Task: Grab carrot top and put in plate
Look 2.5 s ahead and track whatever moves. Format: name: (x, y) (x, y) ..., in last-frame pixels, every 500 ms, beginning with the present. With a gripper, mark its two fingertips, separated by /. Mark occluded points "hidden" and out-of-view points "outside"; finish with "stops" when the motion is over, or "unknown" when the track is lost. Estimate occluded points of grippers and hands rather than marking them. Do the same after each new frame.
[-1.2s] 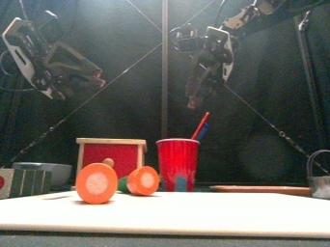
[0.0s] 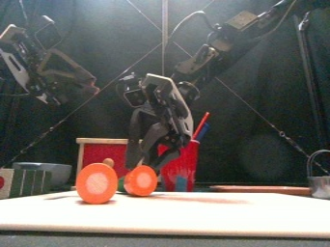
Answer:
orange toy carrot top with green leaves: (139, 182) (142, 182) (145, 152) (200, 133) (231, 157) (244, 178)
right gripper: (141, 166)/(129, 168) (138, 183)/(144, 179) (149, 150)/(156, 150) (208, 129)/(214, 131) (237, 155)/(241, 155) (248, 178)/(251, 176)

